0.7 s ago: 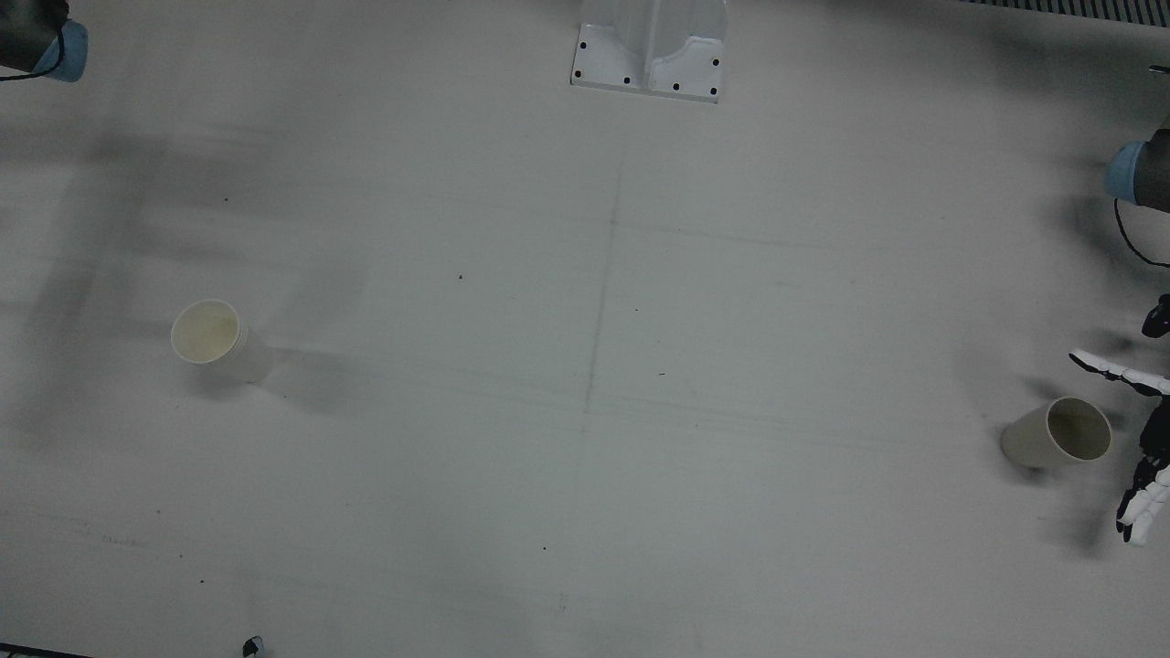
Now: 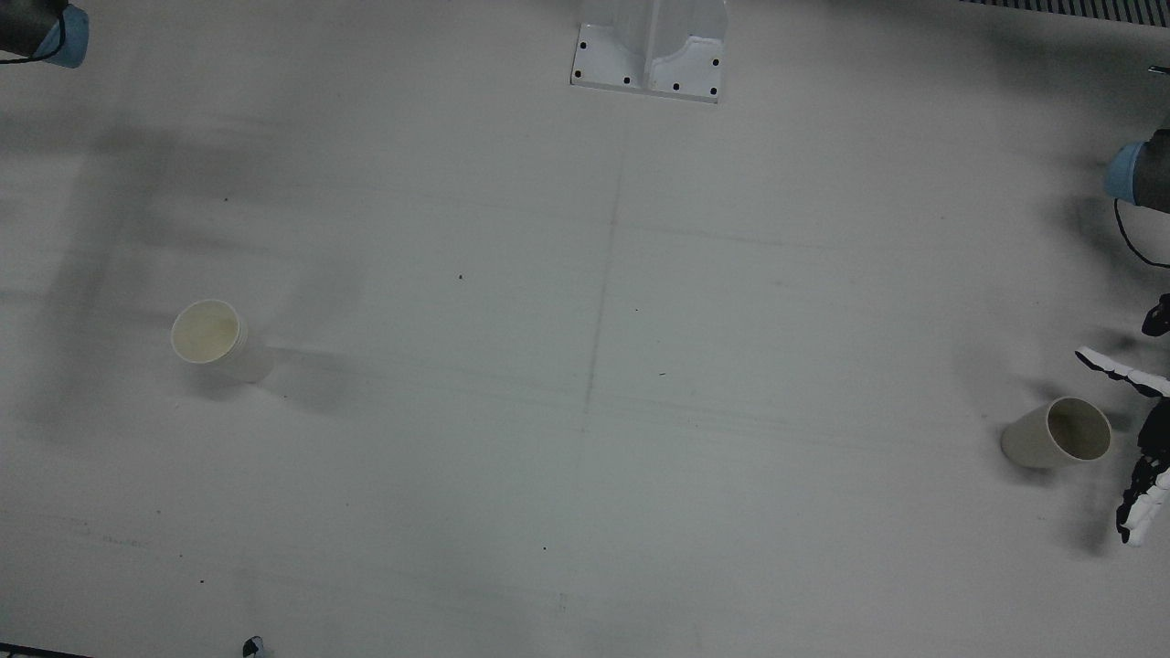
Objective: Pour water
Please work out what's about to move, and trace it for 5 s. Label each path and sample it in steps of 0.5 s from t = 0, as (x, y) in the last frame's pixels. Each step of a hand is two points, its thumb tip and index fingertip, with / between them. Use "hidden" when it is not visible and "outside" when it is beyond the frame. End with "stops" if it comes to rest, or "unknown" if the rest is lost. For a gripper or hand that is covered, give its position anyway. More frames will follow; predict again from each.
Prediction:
stack of white paper cups: (219, 342) (219, 342) (219, 342) (219, 342) (219, 342) (219, 342) (219, 342) (219, 342) (219, 342) (219, 342) (177, 329)
left robot hand: outside outside outside outside outside outside outside outside (134, 267)/(60, 406) (202, 276)/(139, 407) (196, 273)/(141, 388)
right robot hand: (1077, 351)/(1122, 530) (1054, 363)/(1099, 537) (1038, 371)/(1080, 540) (1031, 371)/(1071, 537) (1024, 371)/(1060, 529) (1014, 375)/(1041, 492) (1004, 378)/(1022, 454) (1006, 399)/(1021, 453) (1010, 419)/(1025, 457) (1015, 420)/(1032, 457) (987, 415)/(1001, 452)

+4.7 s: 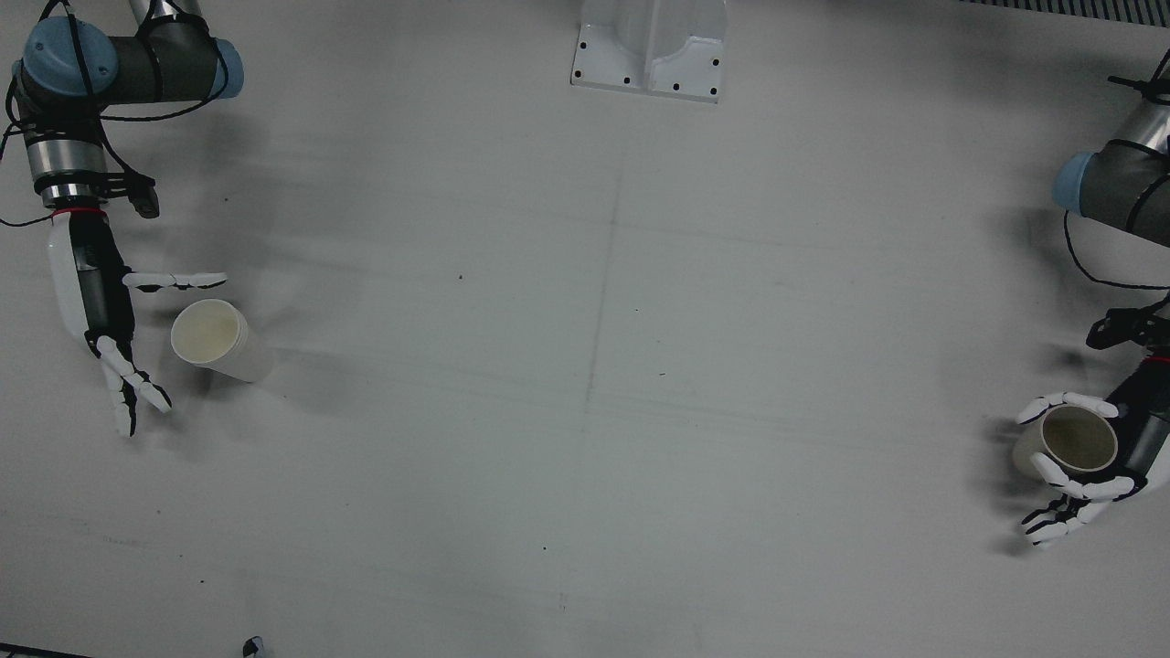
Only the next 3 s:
stack of white paper cups: (219, 342) (152, 321) (85, 300) (25, 279) (202, 267) (380, 254) (506, 245)
grey-beige cup: (1064, 444) (1015, 436) (967, 428) (917, 420) (839, 392) (761, 364) (706, 344)
left robot hand: (227, 280)/(168, 408) (178, 269)/(124, 377) (128, 258)/(81, 346) (85, 246)/(43, 316) (237, 230)/(217, 309) (389, 214)/(391, 303) (497, 203)/(516, 298)
right robot hand: (1016, 420)/(1035, 457) (969, 412)/(981, 449) (922, 403)/(928, 441) (874, 394)/(873, 432) (809, 359)/(791, 402) (743, 323)/(710, 371) (697, 298)/(651, 349)

